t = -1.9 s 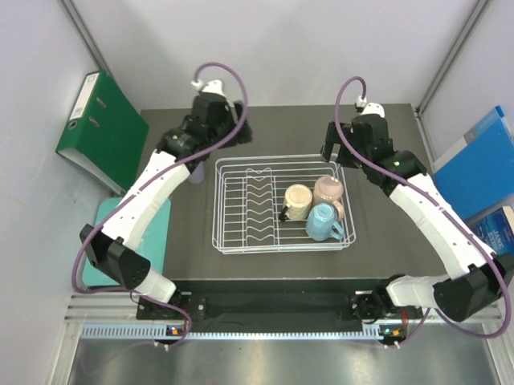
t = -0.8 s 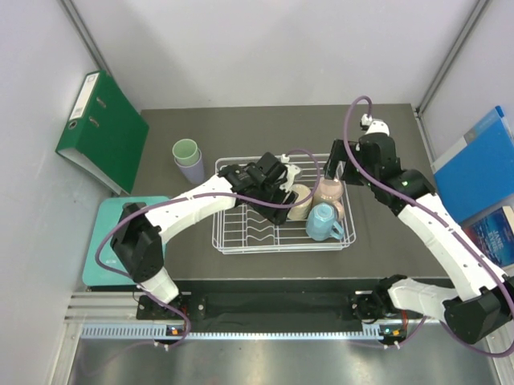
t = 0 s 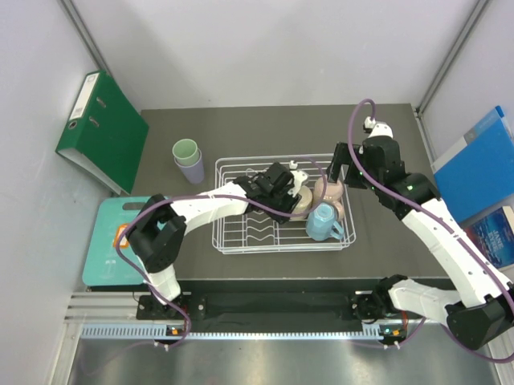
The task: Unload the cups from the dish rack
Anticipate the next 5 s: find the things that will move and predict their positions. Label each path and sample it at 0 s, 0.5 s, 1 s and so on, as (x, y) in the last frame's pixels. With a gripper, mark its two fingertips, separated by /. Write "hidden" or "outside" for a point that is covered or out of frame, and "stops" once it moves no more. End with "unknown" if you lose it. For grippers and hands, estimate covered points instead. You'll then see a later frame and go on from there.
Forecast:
cream mug with black handle: (298, 202) (298, 203) (296, 196) (299, 154) (296, 159) (294, 157) (296, 161) (321, 155) (370, 145) (402, 158) (405, 187)
robot's left gripper: (280, 213)/(288, 219) (281, 217)/(282, 218) (279, 212)/(282, 214) (287, 180)/(291, 181) (298, 186)/(300, 186) (296, 180)/(296, 179) (303, 189)/(303, 187) (305, 188)/(308, 185) (261, 188)/(271, 178) (239, 197)/(251, 190) (238, 200)/(249, 194)
robot's right gripper: (329, 170)/(359, 174) (328, 171)/(358, 174) (327, 171)/(357, 174) (326, 153)/(356, 159) (318, 140)/(341, 146) (304, 156)/(312, 158) (291, 155)/(297, 156) (300, 154)/(301, 154) (364, 122)/(366, 123) (396, 156)/(398, 157) (394, 188)/(395, 189)

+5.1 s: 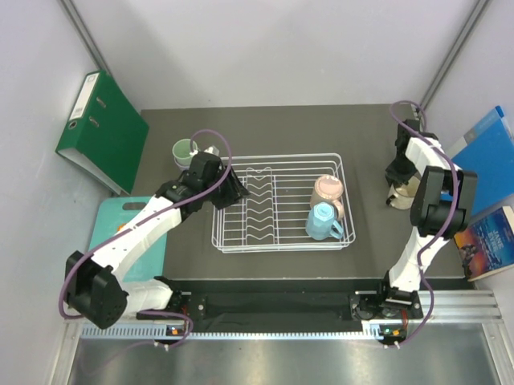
pink mug: (328, 194) (328, 194) (328, 194) (328, 194) (328, 194) (328, 194) (328, 194) (328, 194) (321, 191) (317, 189) (316, 189)
light blue mug: (324, 222) (324, 222) (324, 222) (324, 222) (324, 222) (324, 222) (324, 222) (324, 221) (319, 223) (315, 227) (315, 228)
robot's left gripper: (238, 200)/(249, 194) (242, 201)/(254, 195) (244, 199)/(260, 193) (278, 195)/(296, 197) (298, 184)/(317, 187) (320, 176)/(346, 183) (312, 186)/(338, 193) (313, 191)/(337, 197) (307, 187)/(330, 193) (292, 186)/(310, 198) (291, 194)/(301, 200)
robot's right gripper: (393, 188)/(395, 189) (388, 184)/(394, 188) (384, 139)/(398, 152) (342, 154)/(361, 161) (351, 164)/(373, 171) (351, 167)/(373, 174) (352, 170)/(375, 177) (355, 173)/(378, 180) (354, 177)/(377, 184) stops

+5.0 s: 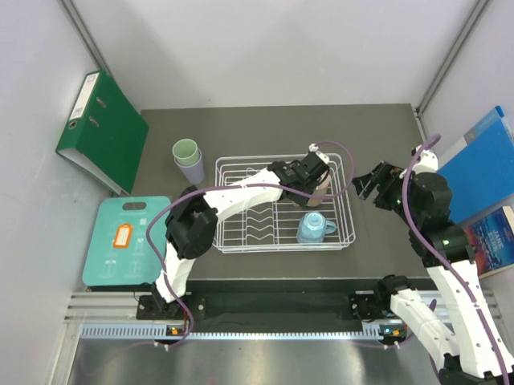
pink mug: (316, 188) (312, 184) (303, 182) (292, 164) (292, 152) (298, 144) (303, 149) (309, 150) (326, 154) (362, 143) (385, 139)
robot's left gripper: (293, 195)/(301, 200) (297, 196)/(302, 199) (291, 187)/(297, 190) (282, 160)/(288, 161) (278, 160)/(281, 157) (289, 152)/(289, 150) (296, 164)/(297, 162) (299, 168)/(300, 166) (297, 176)/(303, 171) (285, 181)/(294, 174) (267, 190)/(280, 184)
robot's right gripper: (354, 179)/(377, 186) (354, 179)/(377, 186) (353, 177)/(376, 185) (351, 169)/(373, 178) (334, 160)/(344, 166) (326, 158)/(330, 163) (306, 148)/(309, 153) (304, 148)/(305, 149) (315, 147)/(317, 148) (358, 131)/(361, 132) (379, 133)/(381, 134)

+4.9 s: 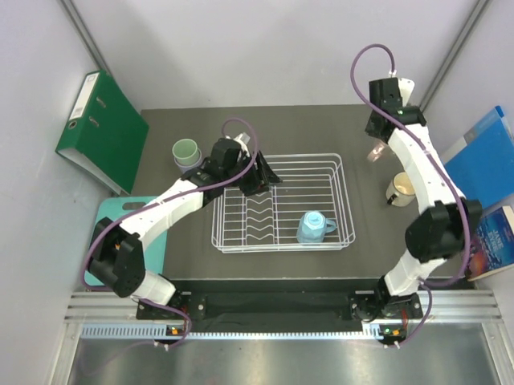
pink mug: (385, 137) (383, 151) (381, 158) (382, 164) (384, 161) (384, 160) hidden hidden hidden hidden hidden
light blue mug: (315, 228) (315, 228) (315, 228) (315, 228) (315, 228) (316, 227) (320, 226) (320, 225) (320, 224) (320, 224) (315, 216)
robot's left gripper: (269, 189)/(282, 182) (263, 194)/(276, 188) (266, 196)/(279, 191) (267, 197)/(281, 191) (258, 194)/(281, 186) (280, 202)/(307, 209) (290, 209)/(315, 223) (299, 206)/(325, 220) (305, 214)/(329, 228) (310, 216)/(329, 228) (305, 213)/(325, 225)
robot's right gripper: (378, 132)/(381, 133) (376, 143)/(379, 144) (374, 150)/(376, 151) (373, 157)/(377, 159) (369, 122)/(386, 133) (347, 128)/(366, 135) (346, 154)/(365, 159) (344, 160)/(363, 165) (344, 161)/(363, 165) (343, 166)/(362, 171) (345, 166)/(365, 171)

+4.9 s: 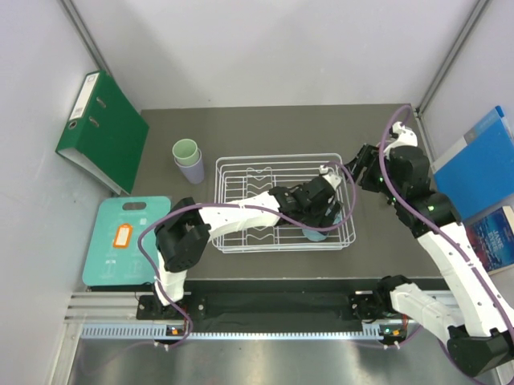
light blue mug: (320, 223) (300, 193) (298, 179) (299, 173) (301, 170) (303, 169) (300, 166) (304, 169) (313, 168) (347, 164) (369, 181)
robot's left gripper: (308, 215)/(328, 227) (286, 177)/(307, 178) (295, 181)/(299, 172) (299, 176)/(298, 168) (301, 174)/(300, 165) (305, 174)/(304, 166) (299, 170)/(297, 162) (303, 175)/(302, 166) (308, 175)/(307, 164) (283, 161)/(287, 146) (272, 180)/(284, 164)
robot's right gripper: (344, 167)/(363, 172) (352, 156)/(372, 162) (327, 164)/(339, 168) (318, 164)/(325, 166) (304, 162)/(309, 164) (292, 173)/(297, 174) (300, 176)/(304, 176) (295, 179)/(298, 179) (302, 176)/(304, 176) (333, 169)/(336, 169) (367, 180)/(370, 180)

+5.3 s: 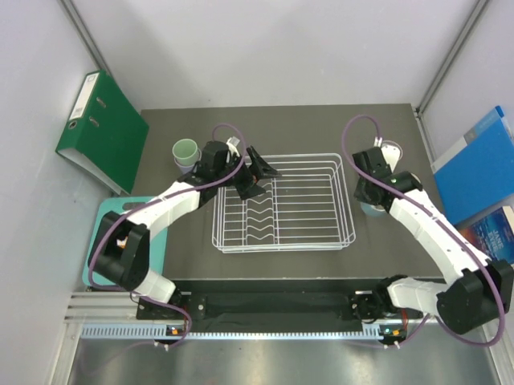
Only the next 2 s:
robot's right gripper: (364, 194)/(367, 195) (364, 190)/(367, 191) (360, 195)/(363, 196) (355, 193)/(365, 197) (340, 157)/(366, 167)

